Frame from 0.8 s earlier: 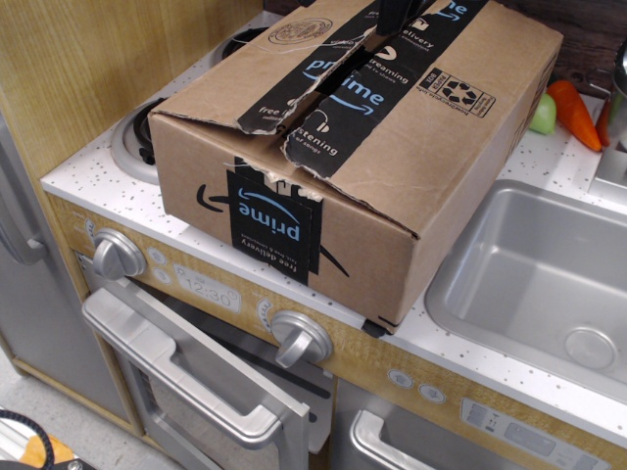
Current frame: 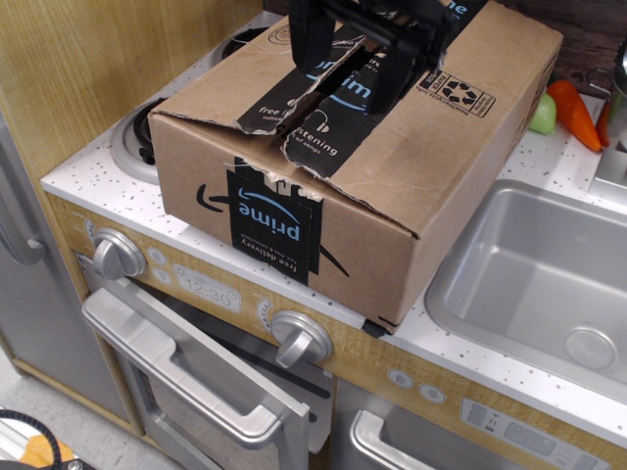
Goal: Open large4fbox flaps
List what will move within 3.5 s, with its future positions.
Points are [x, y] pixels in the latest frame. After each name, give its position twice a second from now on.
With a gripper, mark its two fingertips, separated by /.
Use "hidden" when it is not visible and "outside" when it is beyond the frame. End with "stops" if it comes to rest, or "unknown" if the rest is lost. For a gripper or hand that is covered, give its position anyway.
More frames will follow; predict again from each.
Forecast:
cardboard box flap with black tape: [276, 61] [276, 61] [276, 61] [271, 57] [242, 41] [217, 34] [194, 34] [176, 34]
black robot gripper: [309, 69]/[378, 112] [287, 92]/[347, 146] [258, 68]/[310, 128] [241, 59]/[275, 128] [212, 31]/[230, 85] [184, 20]/[190, 67] [155, 20]/[153, 67] [132, 20]/[122, 67]

